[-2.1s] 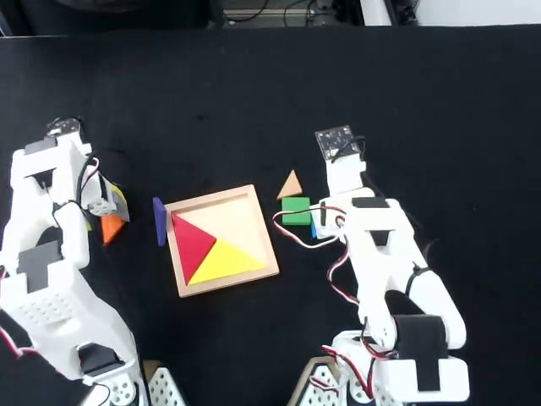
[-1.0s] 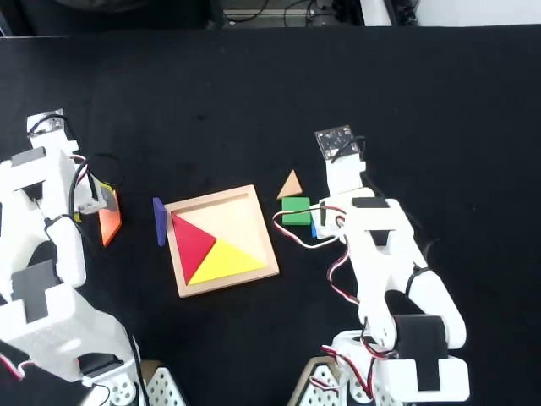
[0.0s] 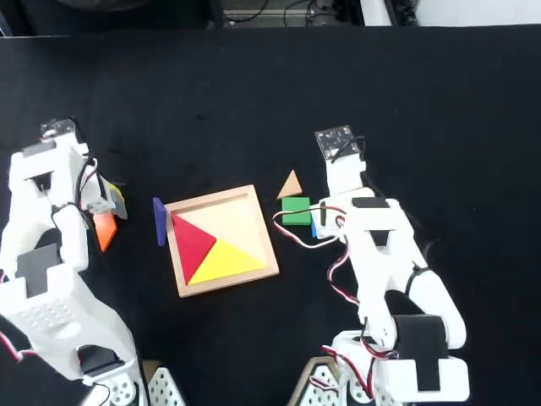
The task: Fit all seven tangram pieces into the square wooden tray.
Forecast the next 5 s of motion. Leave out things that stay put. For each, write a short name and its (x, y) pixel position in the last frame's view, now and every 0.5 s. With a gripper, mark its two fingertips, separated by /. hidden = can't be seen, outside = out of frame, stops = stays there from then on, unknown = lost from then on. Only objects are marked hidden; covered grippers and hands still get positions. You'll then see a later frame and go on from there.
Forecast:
left gripper: (89, 228)/(125, 219) (84, 225)/(119, 217) (79, 224)/(115, 215) (79, 226)/(114, 216) (78, 228)/(114, 217) (79, 232)/(115, 221) (84, 230)/(117, 221) (59, 237)/(96, 226) (72, 230)/(107, 220) (78, 232)/(114, 222) (69, 235)/(107, 225)

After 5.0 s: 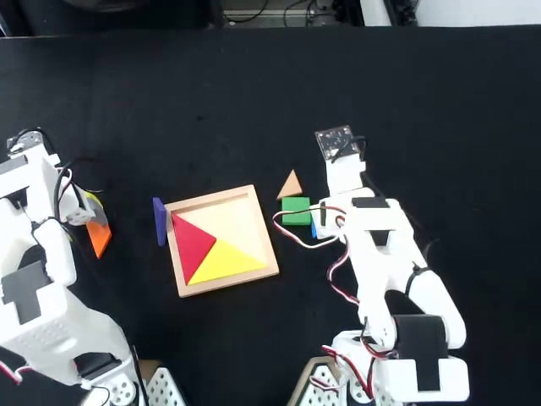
orange parallelogram: (99, 231) (93, 231) (92, 232) (91, 229) (90, 226) (90, 223) (90, 210) (149, 202) (207, 212) (237, 229) (251, 237)
left gripper: (69, 235)/(107, 225) (74, 233)/(107, 223) (62, 231)/(99, 220) (60, 233)/(96, 222) (69, 234)/(99, 223) (79, 231)/(98, 222) (83, 216)/(96, 210) (144, 204)/(156, 201) (201, 211)/(213, 209) (229, 226)/(243, 224) (236, 235)/(260, 232)
right gripper: (335, 238)/(350, 235) (335, 238)/(350, 235) (335, 238)/(350, 235) (335, 238)/(350, 235) (335, 238)/(350, 235) (335, 238)/(350, 235) (335, 238)/(350, 235) (352, 235)/(367, 234) (372, 232)/(385, 233) (385, 229)/(398, 231) (387, 228)/(401, 231)

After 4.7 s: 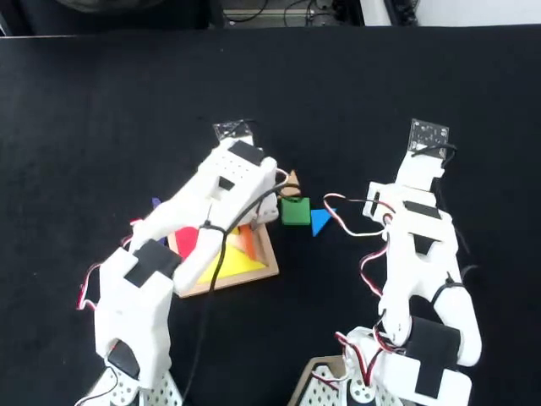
left gripper: (238, 233)/(253, 229) (238, 236)/(264, 233) (246, 233)/(274, 230) (254, 228)/(287, 226) (248, 223)/(282, 223) (185, 214)/(217, 212) (84, 224)/(115, 219) (59, 279)/(83, 272) (39, 322)/(58, 314) (44, 320)/(63, 310) (44, 320)/(63, 310)
right gripper: (387, 228)/(401, 231) (387, 228)/(401, 231) (386, 228)/(399, 231) (383, 228)/(396, 230) (381, 228)/(395, 230) (381, 228)/(395, 230) (359, 229)/(374, 230) (255, 228)/(272, 220) (168, 227)/(187, 211) (152, 224)/(173, 209) (153, 227)/(172, 212)

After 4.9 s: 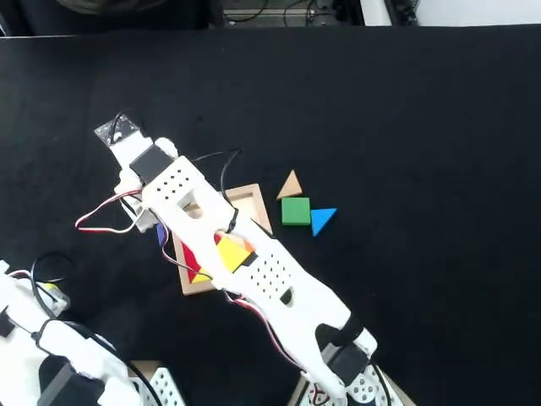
purple triangle: (163, 219) (159, 223) (164, 212) (181, 178) (236, 205) (255, 211) (253, 210) (249, 210) (245, 212) stops
right gripper: (153, 227)/(173, 211) (152, 227)/(166, 215) (158, 213)/(169, 204) (175, 179)/(186, 171) (229, 207)/(240, 197) (250, 214)/(260, 205) (248, 213)/(257, 204) (243, 214)/(253, 205) (240, 216)/(250, 206) (240, 216)/(253, 204) (238, 219)/(257, 204)

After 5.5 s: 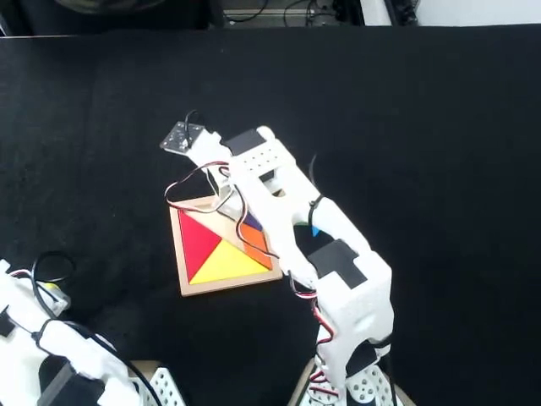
right gripper: (238, 218)/(258, 203) (255, 206)/(275, 191) (232, 214)/(253, 199) (233, 218)/(253, 202) (234, 221)/(253, 205) (233, 226)/(253, 209) (229, 232)/(249, 216) (226, 239)/(244, 223) (225, 243)/(243, 226) (237, 232)/(256, 216) (283, 189)/(303, 176)

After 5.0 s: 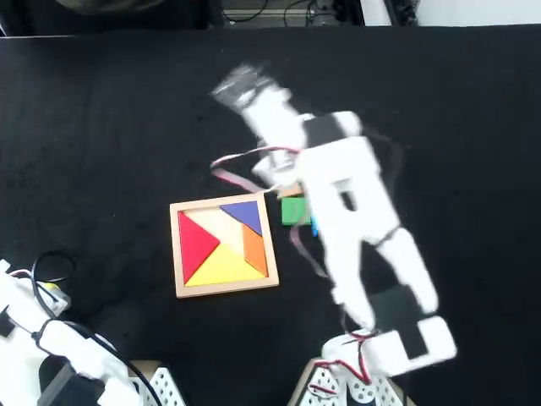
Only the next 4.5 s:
right gripper: (283, 189)/(303, 176) (302, 193)/(324, 183) (289, 191)/(311, 182) (281, 188)/(303, 179) (282, 195)/(302, 182) (283, 193)/(301, 177) (285, 189)/(299, 171) (274, 193)/(285, 173) (267, 198)/(276, 179) (276, 192)/(284, 175)

